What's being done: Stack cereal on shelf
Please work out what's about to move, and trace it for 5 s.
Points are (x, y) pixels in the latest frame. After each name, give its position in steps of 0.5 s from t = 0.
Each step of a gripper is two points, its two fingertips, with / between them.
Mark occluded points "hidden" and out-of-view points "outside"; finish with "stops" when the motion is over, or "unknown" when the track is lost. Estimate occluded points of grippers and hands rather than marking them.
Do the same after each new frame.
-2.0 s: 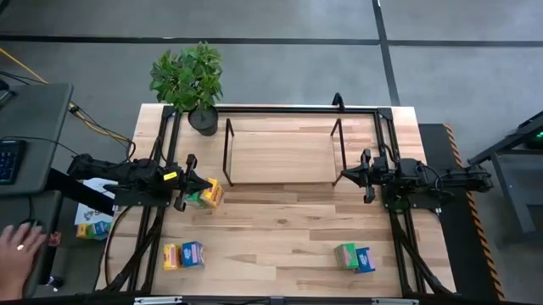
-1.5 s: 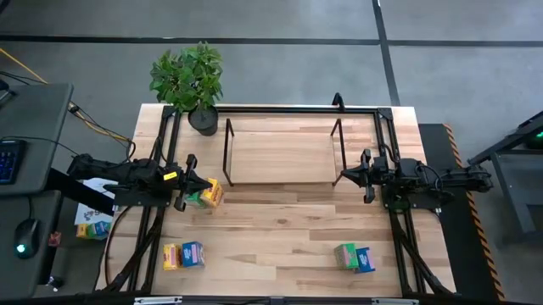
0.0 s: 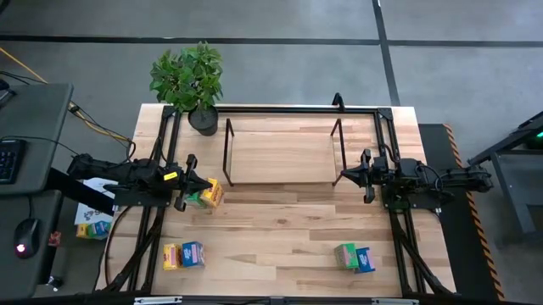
robot's left gripper: (213, 186)/(213, 186) (213, 186)/(213, 186) (213, 186)/(213, 186) (203, 170)/(203, 170) (218, 167)/(218, 179) (191, 178)/(200, 186) (184, 184)/(195, 193) (185, 184)/(196, 193) (187, 179)/(200, 189) stops

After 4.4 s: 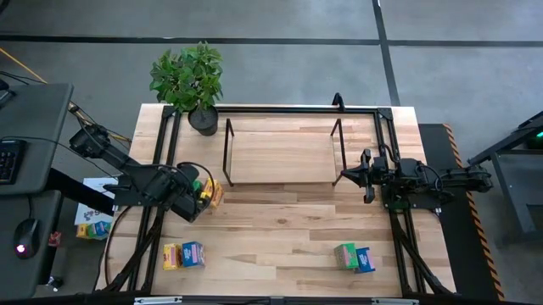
green cereal box: (196, 195) (196, 195) (196, 195) (196, 195) (197, 194) (198, 194) (199, 194) (199, 190) (199, 185) (211, 169) (231, 147)
robot's left gripper: (186, 182)/(200, 191) (182, 180)/(197, 188) (184, 179)/(199, 187) (187, 178)/(202, 185) (186, 182)/(201, 189) (191, 183)/(205, 190) (193, 185)/(202, 190) (194, 186)/(200, 190) (192, 181)/(197, 184) (192, 153)/(196, 156) (219, 136)/(224, 142)

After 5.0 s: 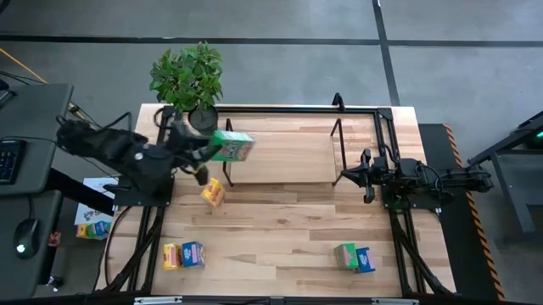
green cereal box: (231, 147) (234, 144) (238, 141) (241, 139) (239, 140) (237, 143) stops
robot's left gripper: (219, 136)/(224, 142) (246, 124)/(251, 129) (249, 135)/(254, 140) (240, 132)/(246, 134) (235, 136)/(241, 138) (238, 137)/(244, 139) (237, 137)/(244, 141) (235, 138)/(246, 143) (232, 129)/(243, 135) (245, 127)/(253, 136) (247, 154)/(247, 155)

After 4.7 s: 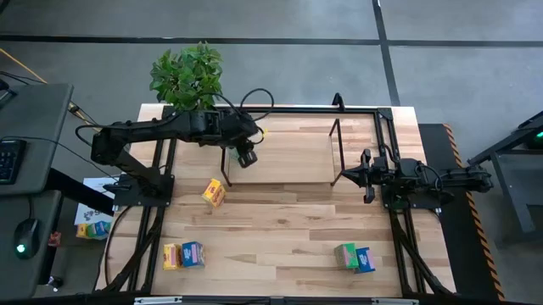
robot's left gripper: (250, 136)/(254, 143) (240, 165)/(240, 166) (239, 159)/(239, 159) (234, 158)/(234, 158) (234, 154)/(234, 154) (246, 157)/(246, 157) (215, 131)/(215, 131) (204, 148)/(204, 148) (214, 150)/(214, 150) (217, 143)/(217, 143) (220, 144)/(220, 144)

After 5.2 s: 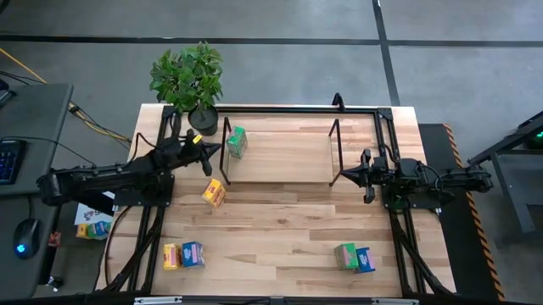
robot's left gripper: (221, 145)/(221, 145) (225, 144)/(225, 144) (228, 145)/(228, 145) (230, 149)/(230, 149) (222, 141)/(222, 141) (208, 130)/(208, 130) (225, 134)/(225, 134) (231, 171)/(231, 171) (230, 169)/(230, 170) (229, 162)/(230, 169) (229, 161)/(230, 168)
robot's right gripper: (341, 172)/(341, 172) (341, 172)/(341, 172) (341, 172)/(341, 172) (341, 172)/(341, 172) (341, 172)/(341, 172) (341, 172)/(341, 172) (341, 172)/(341, 172) (341, 172)/(341, 172) (346, 160)/(346, 160) (334, 166)/(333, 158) (340, 206)/(349, 198)

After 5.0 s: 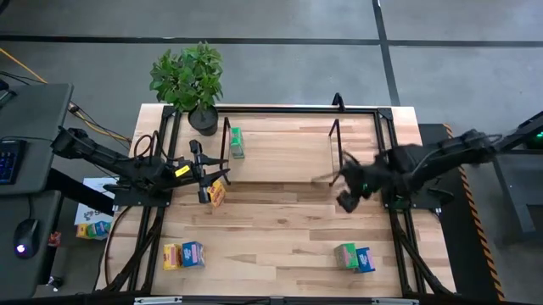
green cereal box: (346, 257) hidden (346, 257) (346, 257) hidden hidden hidden hidden (277, 143) (265, 141) (261, 141)
robot's right gripper: (340, 206)/(349, 198) (349, 248)/(364, 244) (344, 253)/(358, 248) (343, 250)/(357, 246) (341, 251)/(356, 247) (343, 251)/(354, 247) (325, 244)/(331, 238) (283, 171)/(289, 165) (268, 143)/(274, 138) (259, 139)/(265, 135) (257, 141)/(263, 137)

